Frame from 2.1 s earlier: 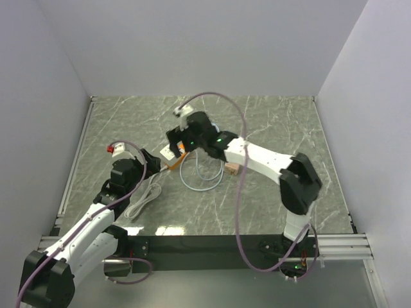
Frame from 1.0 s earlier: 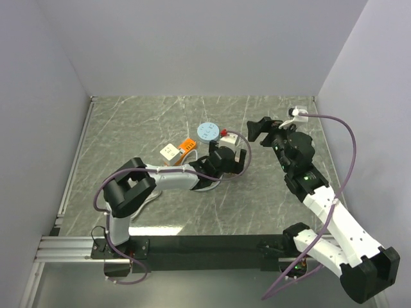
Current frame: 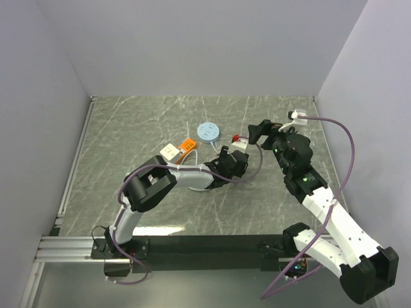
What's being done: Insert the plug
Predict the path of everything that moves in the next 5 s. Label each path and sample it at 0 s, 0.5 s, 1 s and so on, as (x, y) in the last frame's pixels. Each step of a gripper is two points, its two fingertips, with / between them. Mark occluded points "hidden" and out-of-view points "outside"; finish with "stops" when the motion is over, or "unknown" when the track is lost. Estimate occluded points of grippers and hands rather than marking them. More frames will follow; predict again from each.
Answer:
pink cube plug adapter: hidden hidden (208, 138) (201, 130) (198, 132) (196, 132) (195, 132) (201, 134) (203, 140) stops
robot's left gripper: (227, 160)/(239, 165) (209, 147)/(222, 149) (202, 138)/(213, 135) (193, 131)/(202, 124) (191, 135)/(200, 126) (190, 135)/(199, 127) (189, 135)/(198, 127) (195, 138)/(204, 130) (199, 144)/(208, 135) stops
robot's right gripper: (250, 125)/(271, 127) (259, 121)/(281, 123) (218, 146)/(238, 133) (198, 158)/(218, 142) (191, 149)/(210, 134) (189, 150)/(204, 137) (195, 146)/(200, 141) (202, 147)/(203, 146) (209, 149)/(214, 145) (201, 157)/(212, 147) (200, 156)/(212, 146)

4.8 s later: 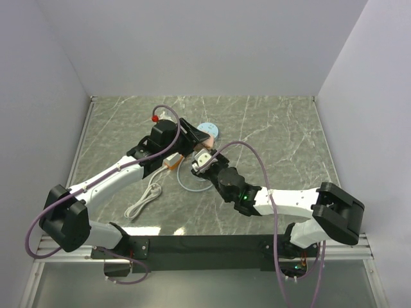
pink cube plug adapter: (205, 141) (205, 142) (204, 144) (204, 147) (205, 151) (210, 153) (223, 153) (229, 155) stops
robot's left gripper: (200, 145)/(208, 136) (199, 145)/(207, 136) (197, 147)/(206, 138) (196, 150)/(205, 141) (196, 152)/(205, 143) (196, 161)/(206, 152) (216, 151)/(227, 145) (217, 156)/(229, 152) (219, 152)/(234, 148) (215, 152)/(233, 148) (194, 137)/(212, 132)
robot's right gripper: (199, 158)/(210, 148) (196, 153)/(210, 142) (194, 153)/(207, 143) (193, 157)/(206, 146) (193, 160)/(205, 149) (205, 163)/(220, 151) (227, 156)/(244, 149) (239, 152)/(256, 148) (231, 158)/(249, 153) (229, 160)/(247, 156) (218, 159)/(235, 156)

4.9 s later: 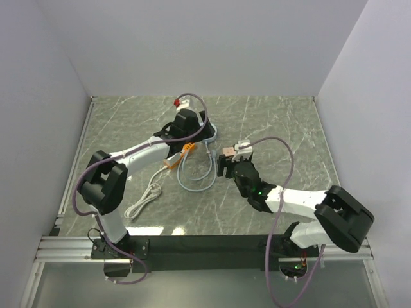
pink cube plug adapter: (229, 155) (229, 155) (229, 155) (229, 155) hidden hidden (224, 132) (225, 146) (230, 153) stops
robot's left gripper: (197, 136)/(214, 131) (192, 137)/(209, 134) (193, 136)/(210, 133) (193, 137)/(209, 134) (191, 137)/(208, 133) (182, 130)/(198, 129) (182, 135)/(196, 141) stops
robot's right gripper: (218, 159)/(236, 156) (219, 157)/(236, 156) (220, 158)/(237, 158) (220, 157)/(236, 157) (222, 156)/(235, 156) (224, 130)/(238, 127) (219, 141)/(231, 136) (221, 147)/(231, 143) (229, 161)/(239, 156) (225, 162)/(236, 156) (222, 159)/(232, 153)

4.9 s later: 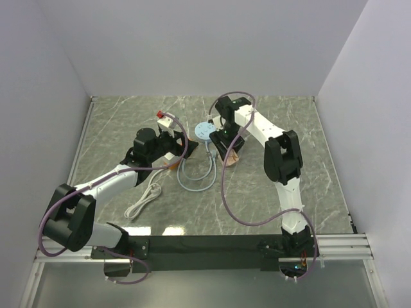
pink cube plug adapter: (230, 157) (227, 153) (220, 138) (215, 131) (215, 138) (216, 145) (218, 146) (219, 146) (220, 147) hidden (222, 148)
robot's left gripper: (183, 135)/(198, 143) (183, 136)/(198, 144) (183, 138)/(197, 146) (193, 140)/(208, 156) (198, 140)/(213, 157) (207, 140)/(219, 159) (211, 142)/(221, 157) (209, 141)/(220, 157) (210, 143)/(219, 157) (212, 147)/(222, 160) (213, 147)/(223, 158)
robot's right gripper: (223, 160)/(234, 155) (220, 157)/(230, 151) (214, 142)/(225, 137) (211, 132)/(219, 128) (214, 146)/(220, 142) (210, 150)/(216, 144) (212, 151)/(217, 145) (212, 150)/(217, 144) (212, 151)/(217, 145) (210, 155)/(220, 147) (206, 156)/(220, 149)

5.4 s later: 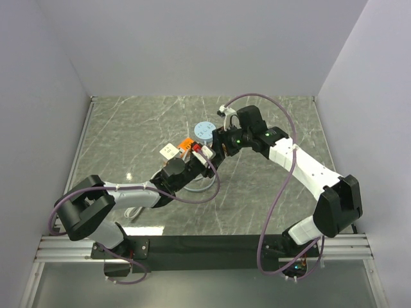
pink cube plug adapter: (222, 148) (219, 142) (232, 132) (237, 132) (237, 132) (237, 131) (237, 132) (236, 134) stops
round light-blue power socket: (205, 132) (205, 132) (205, 132) (205, 132) (205, 132) (205, 132) (205, 132) (208, 133) (213, 136) (215, 138) (217, 139)
orange power strip: (180, 153) (180, 153) (180, 153) (180, 153) (180, 153) (180, 153) (180, 153) (180, 153) (182, 156) (185, 161) (187, 164)
robot's left gripper: (212, 147)/(223, 158) (207, 142)/(225, 158) (194, 140)/(211, 157) (175, 121)/(195, 129) (183, 116)/(201, 121) (194, 118)/(211, 121) (194, 125)/(210, 126) (197, 130)/(213, 131) (203, 135)/(219, 137) (198, 143)/(217, 145) (207, 147)/(217, 149)
robot's right gripper: (209, 156)/(218, 150) (215, 146)/(226, 141) (226, 134)/(238, 131) (235, 132)/(244, 129) (232, 133)/(240, 130) (234, 131)/(243, 128) (233, 133)/(243, 130) (231, 135)/(240, 131) stops

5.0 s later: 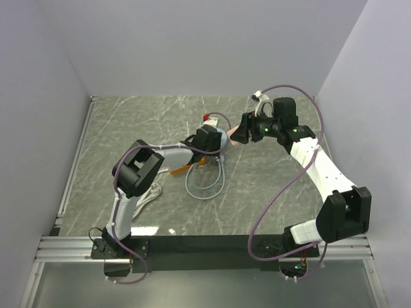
round light-blue power socket: (217, 139) (217, 145) (218, 152) (219, 161) (220, 177) stops
white cube plug adapter: (175, 159) (171, 159) (167, 159) stops
robot's left gripper: (207, 147)/(218, 149) (209, 147)/(214, 148) (207, 156)/(209, 156) (210, 171)/(210, 172) (208, 182)/(209, 183) (208, 182)/(208, 183) (202, 177)/(210, 186) (195, 177)/(204, 184) (195, 186)/(204, 190) (199, 189)/(208, 193) (200, 195)/(209, 198)
robot's right gripper: (230, 137)/(240, 133) (231, 137)/(241, 134) (229, 142)/(239, 137) (233, 146)/(242, 139) (221, 172)/(230, 164) (222, 175)/(231, 167) (224, 170)/(234, 161) (222, 175)/(231, 167) stops

